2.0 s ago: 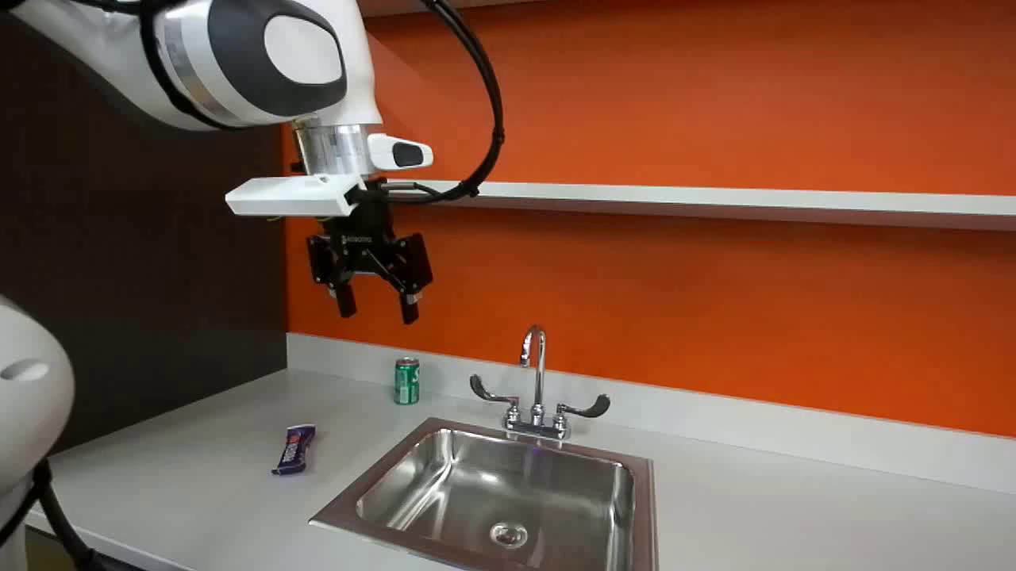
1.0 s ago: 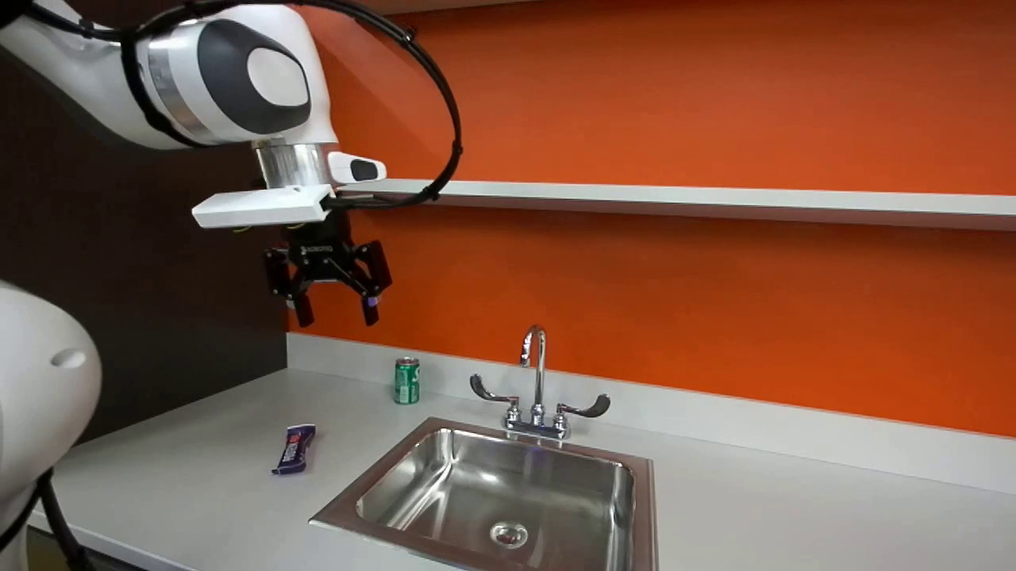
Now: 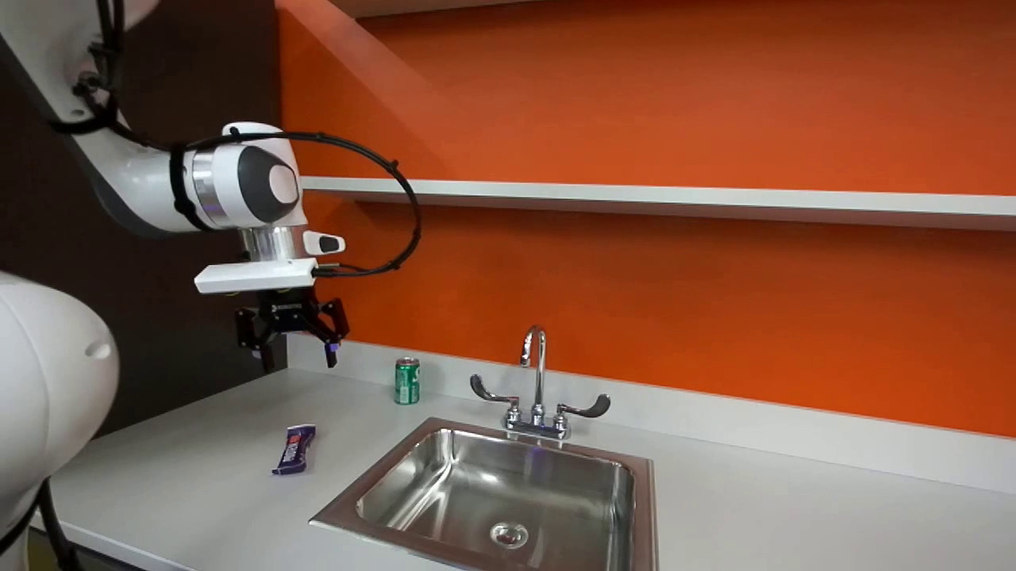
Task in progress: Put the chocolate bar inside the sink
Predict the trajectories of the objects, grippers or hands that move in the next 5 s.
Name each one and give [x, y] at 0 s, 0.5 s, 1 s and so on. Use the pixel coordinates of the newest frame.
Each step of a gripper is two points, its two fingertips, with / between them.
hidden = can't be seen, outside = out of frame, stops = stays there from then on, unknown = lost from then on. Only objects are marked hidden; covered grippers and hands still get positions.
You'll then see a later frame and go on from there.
gripper: [332, 364]/[274, 371] [325, 385]/[269, 390] [309, 414]/[253, 419] [302, 430]/[247, 434] [307, 434]/[254, 437] [319, 437]/[268, 441] [324, 442]/[273, 446] [326, 443]/[275, 447] [326, 445]/[275, 449] [313, 454]/[287, 456] [311, 451]/[295, 452]

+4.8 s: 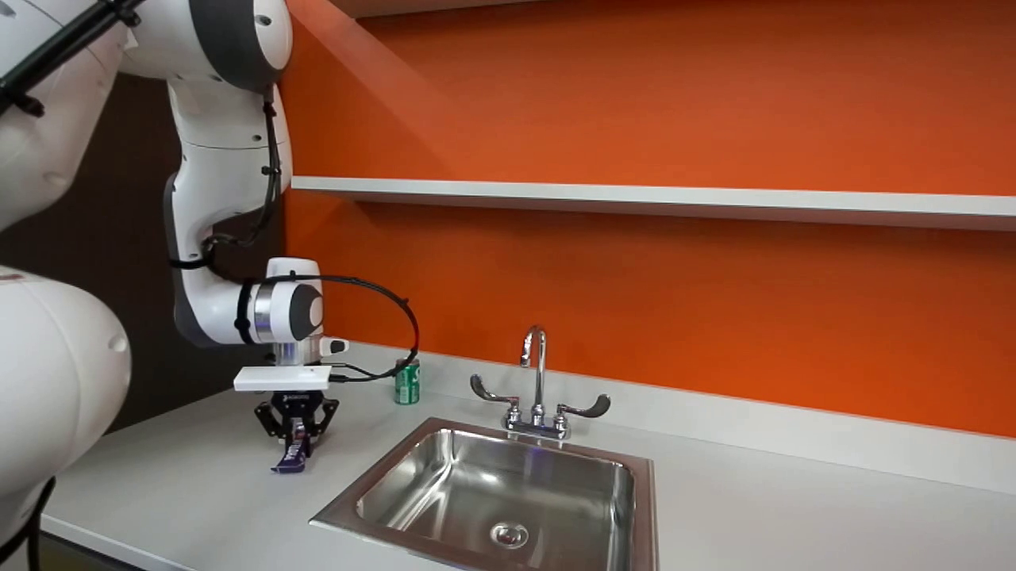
purple chocolate bar: [294, 449] [305, 429] [336, 413] [388, 412] [432, 424] [444, 448] [447, 479] [456, 503] [464, 513] [472, 522] [472, 522]
gripper: [309, 453]/[292, 454] [318, 431]/[302, 432] [340, 407]/[325, 408] [405, 414]/[390, 413] [455, 427]/[441, 424] [459, 450]/[446, 447] [458, 484]/[445, 480] [465, 510]/[453, 505] [472, 529]/[459, 524] [481, 531]/[457, 521] [498, 503]/[458, 488]

